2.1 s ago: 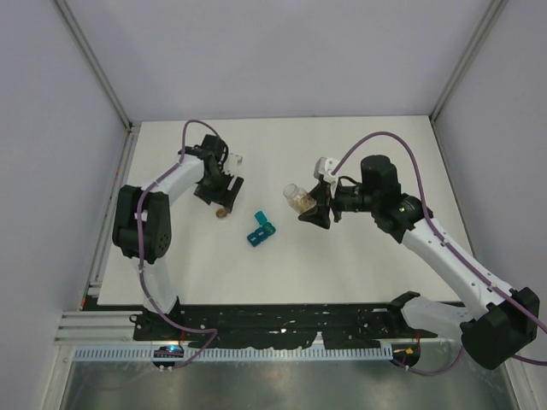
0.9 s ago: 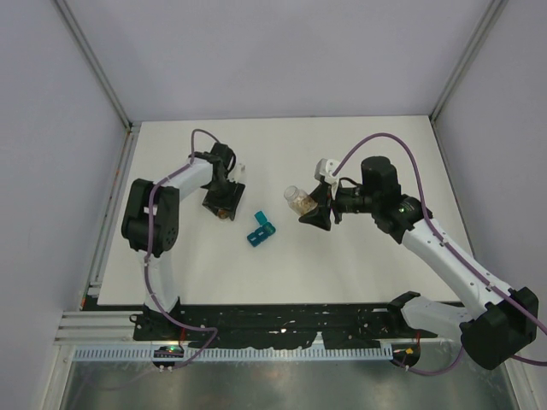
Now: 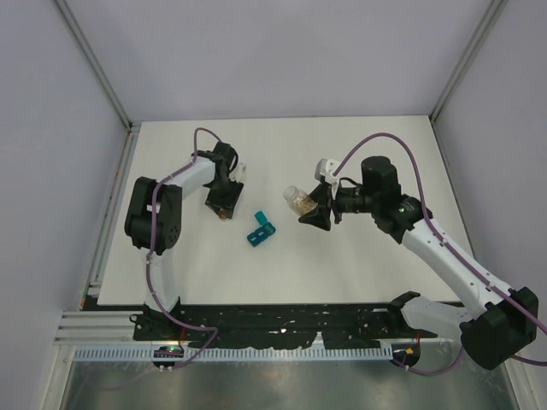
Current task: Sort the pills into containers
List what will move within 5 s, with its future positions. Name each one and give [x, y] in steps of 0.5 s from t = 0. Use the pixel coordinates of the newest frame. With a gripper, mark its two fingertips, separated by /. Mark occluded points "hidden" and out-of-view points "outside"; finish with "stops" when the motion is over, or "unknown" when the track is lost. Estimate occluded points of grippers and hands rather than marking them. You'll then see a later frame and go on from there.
clear pill bottle: [300, 200] [300, 200] [295, 206] [282, 221] [279, 225] [279, 226] [279, 227] [280, 231] stops
small brown bottle cap: [224, 214] [226, 216] hidden [256, 210] [264, 219] [265, 219] [266, 220] [267, 225] stops
robot's left gripper: [221, 214]/[232, 217] [223, 215]/[233, 218] [239, 200]/[246, 206] [257, 210]/[260, 216] [265, 216]/[267, 224] [265, 216]/[268, 223] [265, 216]/[268, 223] [267, 221]/[269, 229] [267, 224]/[268, 234] [269, 224]/[269, 235] [268, 218]/[270, 239]
robot's right gripper: [300, 218]/[303, 200] [300, 218]/[304, 200] [296, 225]/[299, 209] [286, 239]/[287, 222] [284, 242]/[284, 224] [284, 243]/[284, 226] [284, 243]/[284, 225] [286, 247]/[286, 230] [286, 252]/[284, 237] stops

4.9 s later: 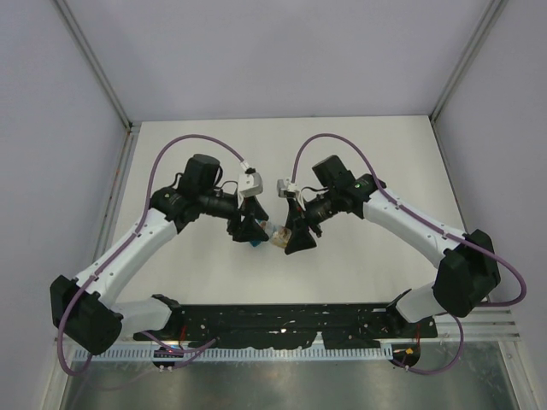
clear pill bottle: [278, 234] [277, 230] [276, 222] [277, 213] [277, 212] [277, 212] [276, 216] [275, 224] [274, 230] [274, 236] [273, 236]
small brown bottle cap: [264, 225] [263, 222] [263, 215] [265, 205] [265, 203] [265, 203] [264, 209] [262, 215] [260, 220] [257, 225] [258, 228]
robot's left gripper: [269, 219]/[270, 238] [266, 207]/[270, 236] [254, 195]/[265, 215] [255, 199]/[267, 207] [260, 202]/[269, 207] [264, 204]/[269, 207] [262, 207]/[267, 212] [260, 215]/[264, 222] [258, 219]/[260, 230] [259, 221]/[260, 233] [260, 226]/[261, 238]
robot's right gripper: [285, 252]/[282, 238] [282, 248]/[279, 233] [280, 239]/[280, 221] [280, 229]/[283, 211] [280, 228]/[283, 210] [280, 229]/[284, 211] [280, 232]/[282, 214] [279, 241]/[279, 224] [279, 248]/[278, 232] [280, 253]/[278, 237] [281, 252]/[279, 237]

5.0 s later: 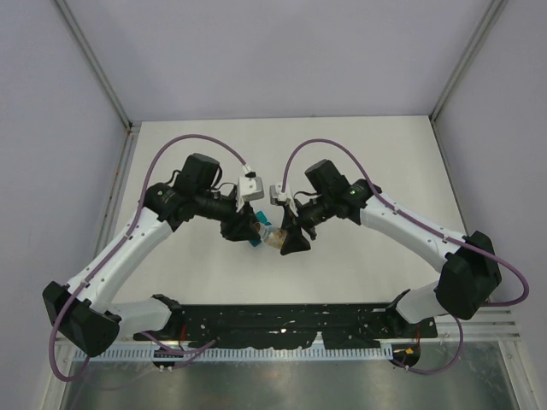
clear pill bottle: [273, 236] [274, 235] [275, 234] [277, 234] [278, 235] [276, 230] [274, 226] [274, 216] stops
small brown bottle cap: [258, 228] [259, 228] [260, 227] [262, 228] [264, 229] [262, 225] [259, 222] [261, 209] [262, 202] [262, 203] [262, 207]
robot's left gripper: [260, 226]/[261, 238] [260, 225]/[262, 237] [263, 226]/[265, 238] [266, 228]/[267, 240] [266, 226]/[268, 239] [266, 217]/[271, 244] [255, 203]/[265, 234] [250, 189]/[264, 208] [253, 198]/[266, 207] [259, 202]/[265, 206] [259, 208]/[264, 212]
robot's right gripper: [281, 252]/[279, 237] [282, 251]/[280, 235] [283, 251]/[281, 235] [286, 253]/[284, 237] [286, 252]/[284, 237] [283, 248]/[280, 231] [281, 243]/[280, 226] [279, 231]/[282, 212] [279, 225]/[283, 206] [279, 225]/[283, 206] [279, 230]/[282, 211]

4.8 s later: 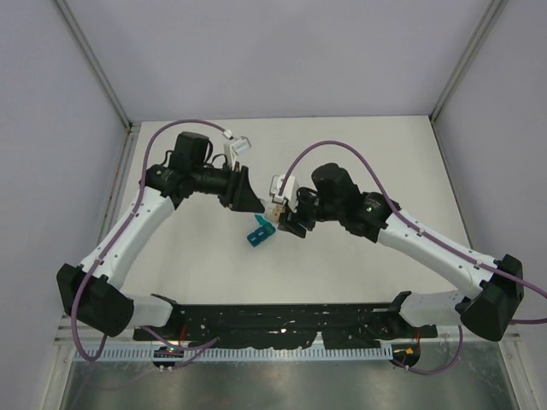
clear pill bottle: [274, 212] [274, 220] [272, 227] [272, 236] [273, 230] [273, 221] [273, 212] [273, 214] [273, 220] [273, 230] [271, 228]
small brown bottle cap: [262, 204] [260, 213] [258, 223] [259, 229] [259, 223] [260, 214] [261, 204] [261, 206] [261, 212] [259, 223] [258, 223]
robot's left gripper: [260, 205]/[265, 209] [258, 212]/[262, 219] [257, 221]/[260, 230] [261, 228]/[263, 240] [261, 213]/[267, 241] [245, 191]/[261, 210] [254, 201]/[266, 208] [257, 202]/[264, 206] [259, 209]/[264, 215] [263, 217]/[266, 226] [263, 216]/[268, 234]
robot's right gripper: [279, 228]/[283, 208] [279, 235]/[281, 216] [279, 243]/[278, 225] [281, 253]/[278, 238] [278, 253]/[275, 237] [276, 239]/[277, 220] [276, 225]/[281, 207] [278, 227]/[283, 208] [280, 235]/[283, 216] [280, 246]/[280, 229] [278, 245]/[278, 228]

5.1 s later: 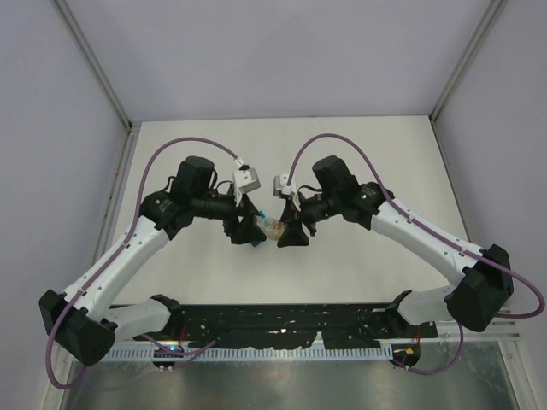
clear pill bottle: [271, 228] [271, 229] [271, 230] [271, 230] [269, 226] [261, 217] [229, 195] [206, 189] [199, 189] stops
small brown bottle cap: [257, 223] [257, 224] [257, 226] [256, 226] [254, 222] [251, 219] hidden [194, 182] stops
robot's left gripper: [261, 217]/[267, 237] [262, 224]/[264, 235] [259, 226]/[260, 238] [259, 224]/[260, 236] [256, 220]/[259, 231] [245, 213]/[250, 224] [214, 189]/[222, 197] [194, 184]/[203, 190] [189, 182]/[197, 188] stops
robot's right gripper: [278, 244]/[277, 228] [279, 246]/[278, 228] [279, 246]/[277, 229] [278, 245]/[277, 228] [277, 247]/[275, 223] [277, 244]/[279, 214] [281, 235]/[288, 205] [289, 236]/[296, 208] [289, 239]/[296, 211] stops

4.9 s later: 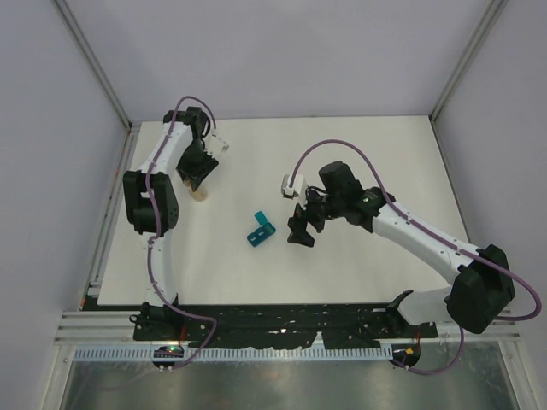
robot's left gripper: [187, 182]/[196, 190] [186, 184]/[199, 194] [184, 179]/[198, 191] [185, 171]/[202, 184] [183, 169]/[206, 183] [191, 177]/[216, 193] [219, 207]/[239, 228] [236, 222]/[253, 245] [243, 223]/[260, 243] [248, 228]/[266, 245] [250, 234]/[266, 248]
robot's right gripper: [288, 241]/[295, 213] [288, 241]/[294, 214] [288, 241]/[295, 214] [289, 239]/[297, 212] [292, 231]/[302, 204] [298, 223]/[311, 197] [295, 222]/[309, 197] [307, 210]/[326, 189] stops

